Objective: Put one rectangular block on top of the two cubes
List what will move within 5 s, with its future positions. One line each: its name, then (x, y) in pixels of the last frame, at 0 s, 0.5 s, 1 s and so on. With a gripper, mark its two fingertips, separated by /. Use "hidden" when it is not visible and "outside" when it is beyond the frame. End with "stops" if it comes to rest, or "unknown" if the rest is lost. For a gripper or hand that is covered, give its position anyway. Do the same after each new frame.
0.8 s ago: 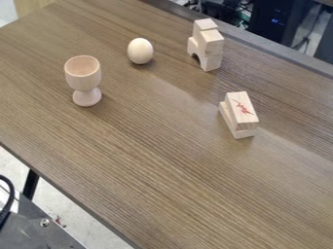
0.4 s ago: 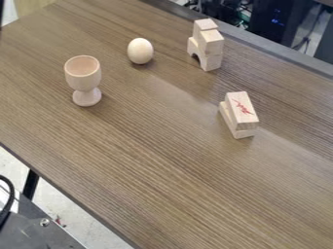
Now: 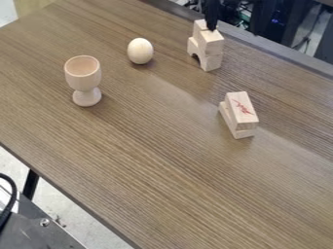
rectangular wooden block with red logo: (241, 110) (241, 110) (241, 110) (241, 110) (241, 110) (241, 111) (239, 111) (239, 89) (242, 53) (245, 18) (239, 10)
black robot gripper: (211, 30)/(257, 34) (224, 69)/(269, 68) (233, 89)/(274, 88) (231, 103)/(271, 102) (230, 113)/(269, 111) (231, 115)/(262, 113) (230, 114)/(254, 112) (231, 92)/(254, 89) (234, 56)/(258, 53) (237, 20)/(262, 17) (231, 13)/(256, 10)

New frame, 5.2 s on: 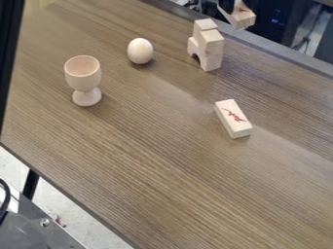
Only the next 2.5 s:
rectangular wooden block with red logo: (236, 10) (228, 12) (222, 13) (216, 14) (213, 20) (213, 24)
black robot gripper: (228, 14)/(252, 10) (220, 15)/(243, 12) (215, 16)/(237, 12) (209, 17)/(231, 13) (206, 23)/(228, 19) (200, 27)/(228, 22)

